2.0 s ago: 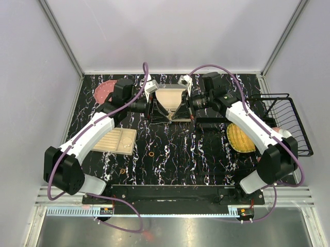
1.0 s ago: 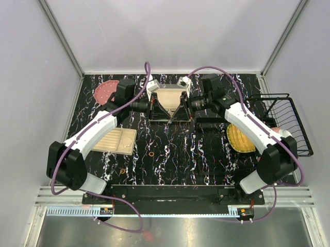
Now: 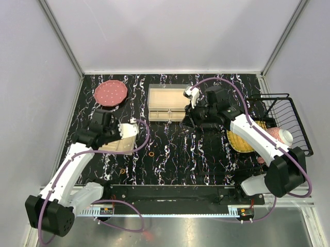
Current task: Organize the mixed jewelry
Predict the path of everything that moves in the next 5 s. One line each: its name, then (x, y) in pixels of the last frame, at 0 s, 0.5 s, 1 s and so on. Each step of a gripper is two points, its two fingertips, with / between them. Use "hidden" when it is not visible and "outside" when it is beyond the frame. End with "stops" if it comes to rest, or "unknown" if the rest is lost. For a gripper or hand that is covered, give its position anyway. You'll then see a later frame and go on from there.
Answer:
robot's left gripper: (114, 132)/(114, 132) (103, 138)/(103, 138) (105, 137)/(105, 137) (106, 134)/(106, 134) (106, 132)/(106, 132) (107, 132)/(107, 132) (105, 134)/(105, 134) (105, 135)/(105, 135) (106, 135)/(106, 135) (108, 135)/(108, 135) (109, 136)/(109, 136)

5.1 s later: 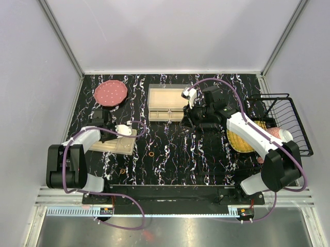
robot's left gripper: (109, 136)/(109, 136) (109, 137)/(109, 138) (108, 127)/(109, 131) (138, 135)/(140, 140) (147, 144)/(149, 148) (148, 149)/(152, 153) (148, 148)/(152, 153) (147, 149)/(152, 153) (147, 146)/(151, 152) (149, 142)/(152, 147) (152, 137)/(155, 142)
robot's right gripper: (180, 124)/(183, 121) (181, 124)/(183, 121) (181, 124)/(183, 121) (185, 121)/(188, 118) (197, 116)/(201, 114) (199, 116)/(202, 115) stops

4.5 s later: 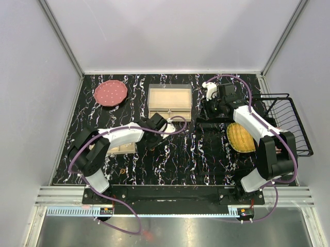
gold ring: (152, 149) (152, 148) (153, 146) (154, 146) (154, 147) (154, 148) (154, 148) (150, 137) (154, 113) (160, 103) (161, 102)
robot's left gripper: (149, 142)/(152, 147) (152, 137)/(155, 142) (152, 138)/(155, 143) (153, 140)/(156, 145) (152, 142)/(155, 147) (153, 145)/(155, 147) (155, 147)/(155, 147) (150, 137)/(150, 137) (157, 104)/(157, 104) (159, 101)/(159, 101) (159, 99)/(159, 99)
robot's right gripper: (200, 116)/(204, 114) (200, 116)/(204, 114) (200, 116)/(204, 114) (200, 116)/(204, 114) (200, 116)/(204, 114) (201, 116)/(205, 114) (201, 116)/(205, 114) (198, 115)/(202, 113) (182, 111)/(186, 107) (169, 105)/(174, 102) (163, 101)/(167, 99)

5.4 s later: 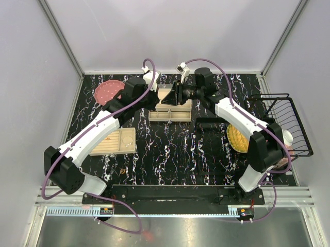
gold ring: (161, 102) (161, 102) (161, 102) (162, 105) (164, 110) (164, 111) (164, 112) (164, 111) (164, 111) (165, 110) (158, 113)
robot's left gripper: (159, 100)/(159, 100) (160, 100)/(160, 100) (160, 101)/(160, 101) (151, 97)/(160, 102) (157, 103)/(162, 112) (162, 108)/(164, 114) (162, 108)/(163, 112) (163, 109)/(164, 112) (163, 110)/(164, 112) (164, 111)/(164, 111) (158, 108)/(158, 108)
robot's right gripper: (162, 102)/(165, 101) (162, 102)/(164, 101) (162, 103)/(162, 102) (164, 102)/(164, 102) (166, 109)/(166, 109) (165, 111)/(165, 111) (165, 112)/(165, 112) (165, 112)/(165, 112) (165, 111)/(165, 111) (165, 112)/(165, 111) (174, 114)/(177, 108)

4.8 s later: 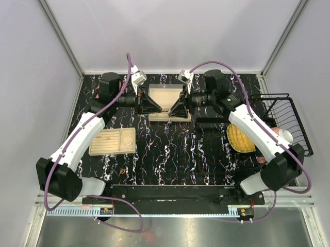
gold ring: (164, 110) (145, 119) (114, 132) (95, 138) hidden hidden hidden hidden hidden hidden hidden
robot's left gripper: (162, 110)/(162, 110) (146, 117)/(146, 117) (118, 130)/(118, 130) (97, 135)/(97, 135) (95, 139)/(95, 139) (96, 142)/(96, 142) (96, 142)/(96, 142) (95, 141)/(95, 141) (97, 141)/(97, 141) stops
robot's right gripper: (169, 115)/(171, 109) (186, 114)/(191, 108) (192, 125)/(197, 119) (198, 130)/(203, 124) (197, 129)/(202, 124) (197, 130)/(202, 125) stops

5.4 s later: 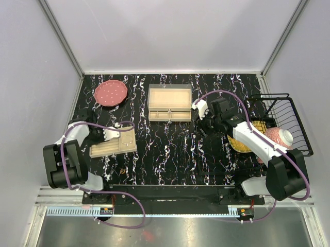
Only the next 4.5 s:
robot's left gripper: (97, 142)/(97, 144) (94, 136)/(95, 139) (115, 141)/(115, 144) (120, 165)/(120, 169) (121, 165)/(121, 168) (122, 165)/(122, 168) (122, 165)/(122, 169) (123, 166)/(123, 170) stops

